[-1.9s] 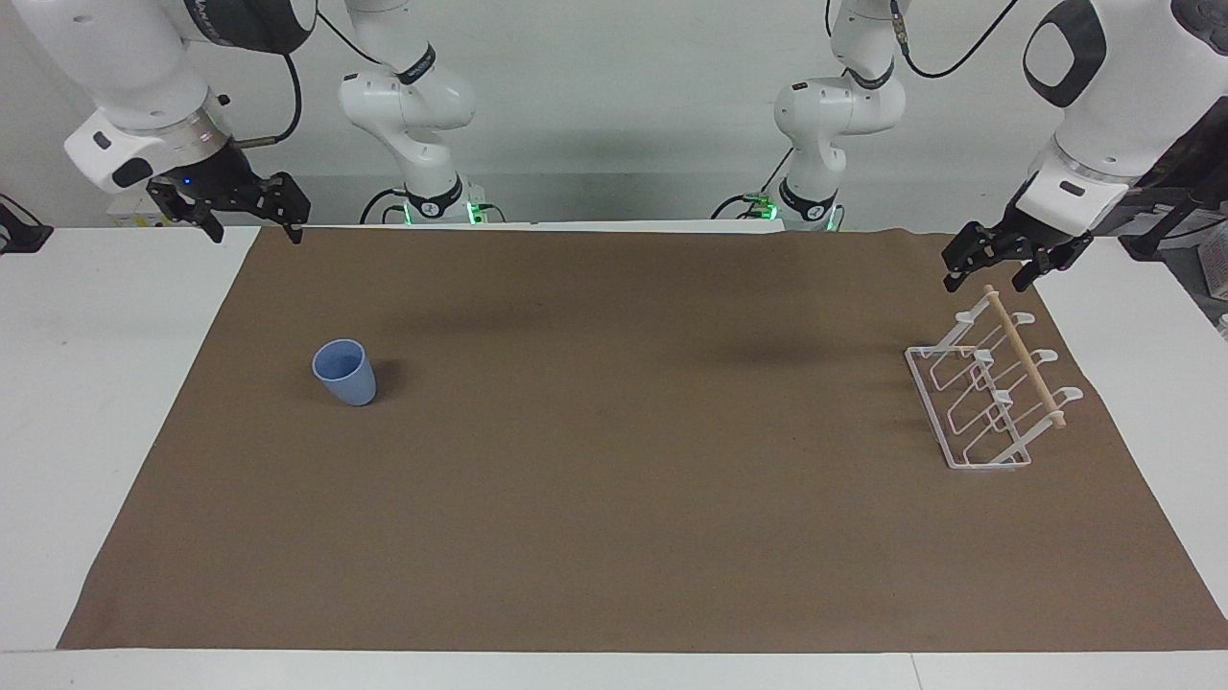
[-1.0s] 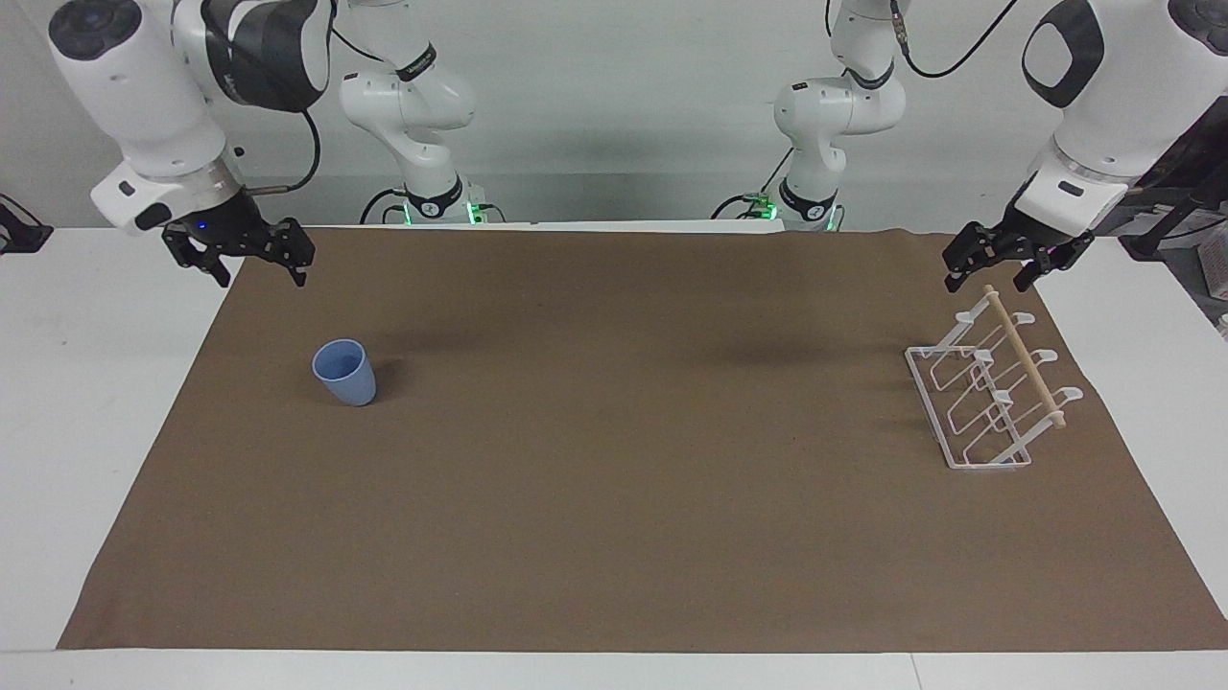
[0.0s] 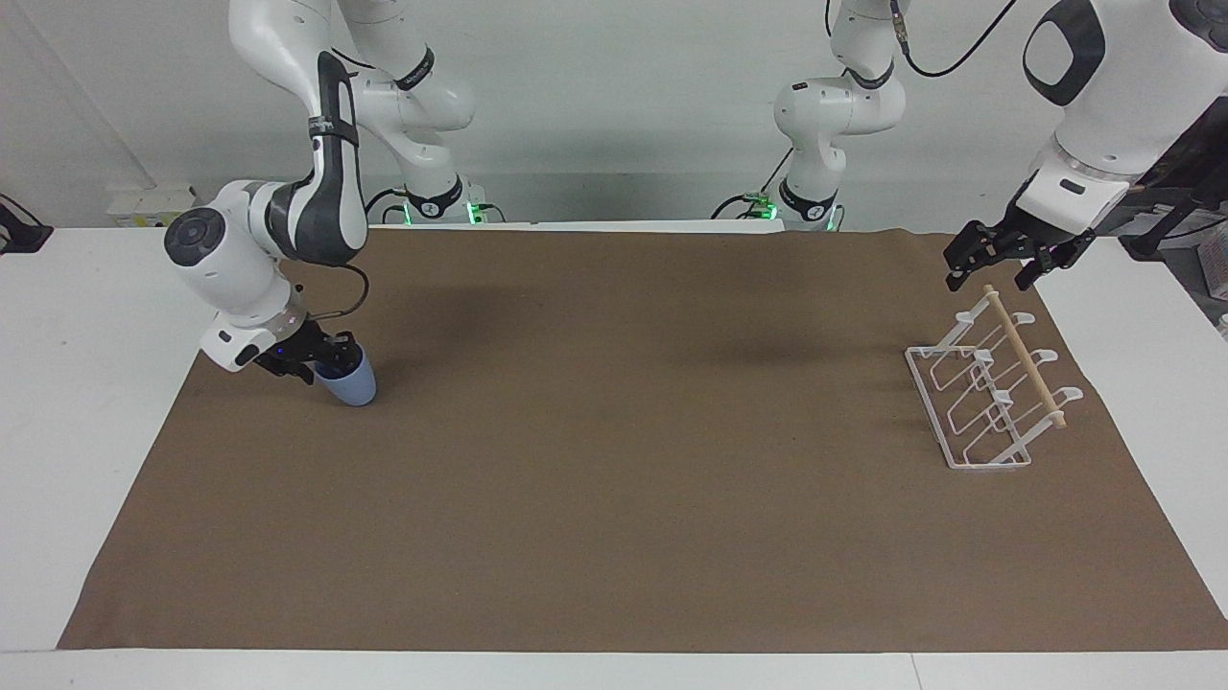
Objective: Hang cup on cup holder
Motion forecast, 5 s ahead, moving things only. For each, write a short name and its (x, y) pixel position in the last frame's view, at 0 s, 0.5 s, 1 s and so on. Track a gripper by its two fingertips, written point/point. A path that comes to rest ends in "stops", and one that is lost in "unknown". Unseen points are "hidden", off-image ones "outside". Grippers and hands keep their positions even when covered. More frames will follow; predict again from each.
blue plastic cup: (345, 372) (355, 354) (391, 327) (524, 302) (631, 298) (667, 292) stops
robot's left gripper: (956, 284)/(1020, 283) (956, 284)/(1020, 282) (956, 284)/(1020, 282) (951, 278)/(1014, 276) (871, 277)/(913, 255) (746, 286)/(753, 245) (724, 303)/(722, 256) (698, 319)/(692, 271) (687, 327)/(682, 279) (676, 325)/(673, 284) (675, 325)/(672, 285)
robot's right gripper: (312, 379)/(351, 374) (330, 378)/(332, 378) (362, 331)/(365, 331) (524, 308)/(525, 308) (621, 301)/(622, 301) (661, 292)/(662, 292) stops

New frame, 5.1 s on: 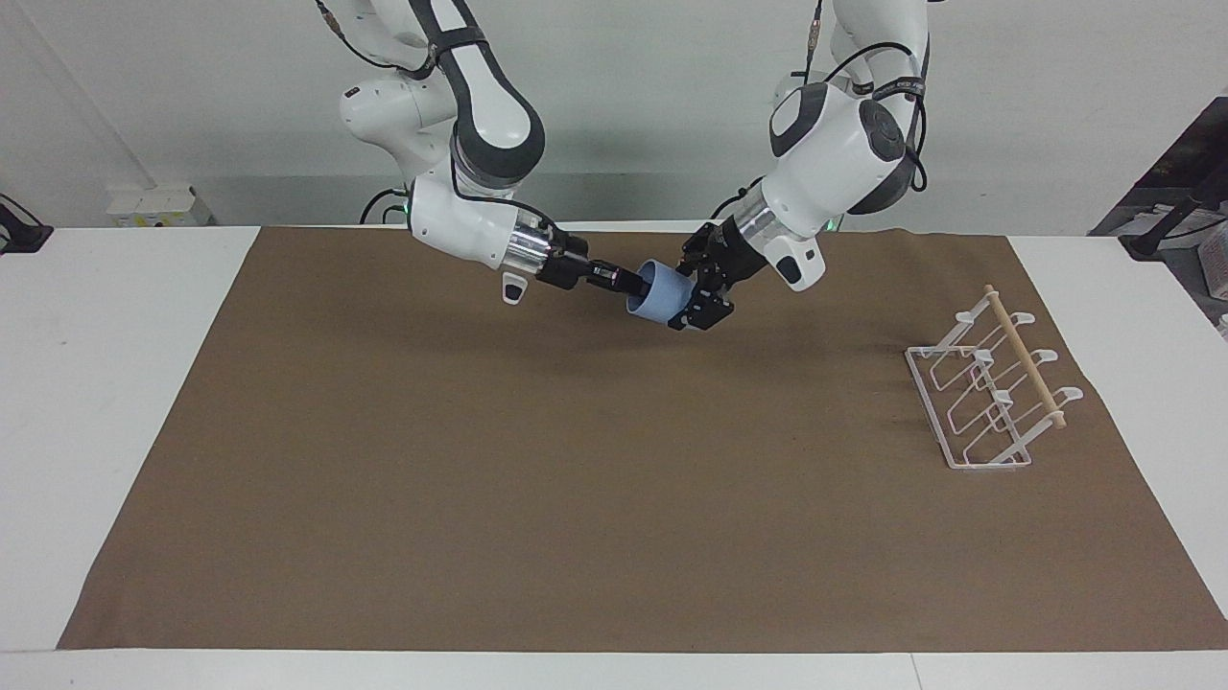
blue plastic cup: (668, 293) (682, 296) (748, 307) (929, 318) (1035, 334) (1041, 361) (1032, 375) (1024, 390) (1004, 405) (980, 415) (979, 411)
robot's left gripper: (675, 325)/(671, 285) (674, 324)/(670, 284) (754, 335)/(748, 294) (942, 339)/(928, 299) (1068, 352)/(1051, 310) (1052, 386)/(1044, 341) (1049, 395)/(1038, 351) (1040, 409)/(1031, 365) (1031, 422)/(1022, 376) (1044, 422)/(1031, 368) (1071, 387)/(1068, 326)
robot's right gripper: (660, 295)/(663, 295) (635, 294)/(658, 292) (453, 313)/(495, 307) (283, 269)/(344, 277) (218, 220)/(287, 229) (227, 223)/(296, 232) stops

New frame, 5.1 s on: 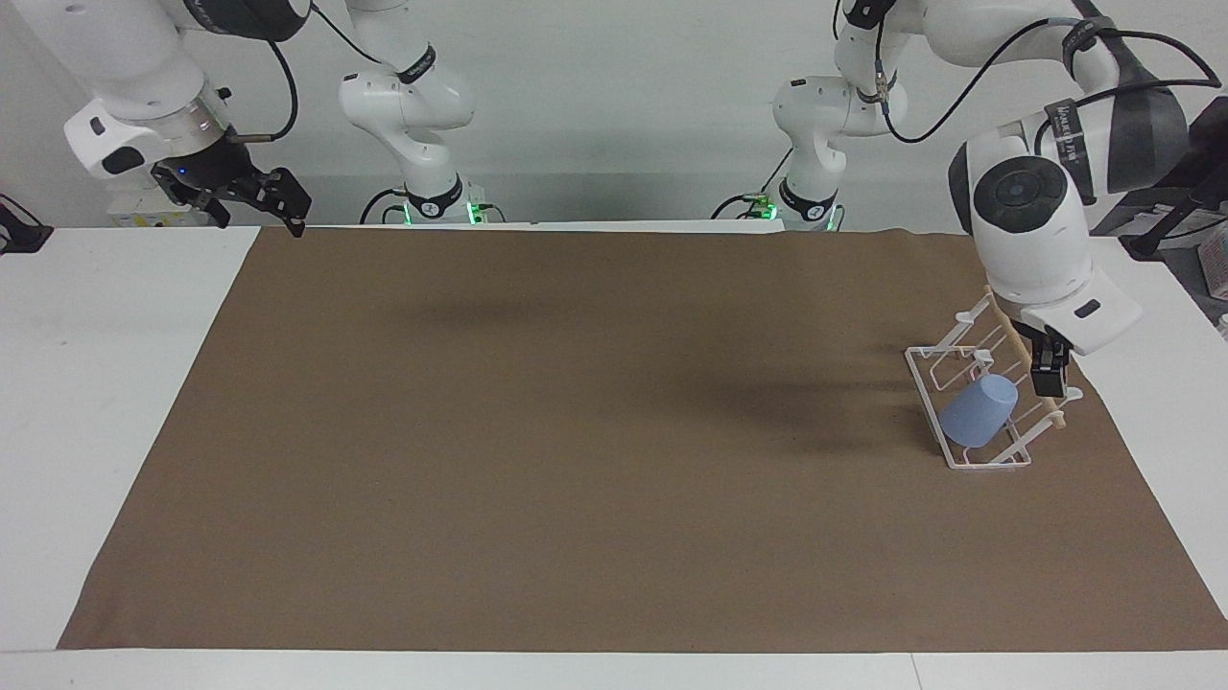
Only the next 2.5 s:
robot's left gripper: (1058, 384)/(1062, 323) (996, 346)/(1026, 300) (964, 310)/(1025, 296) (964, 279)/(1028, 272) (936, 268)/(996, 262) (944, 246)/(1007, 240)

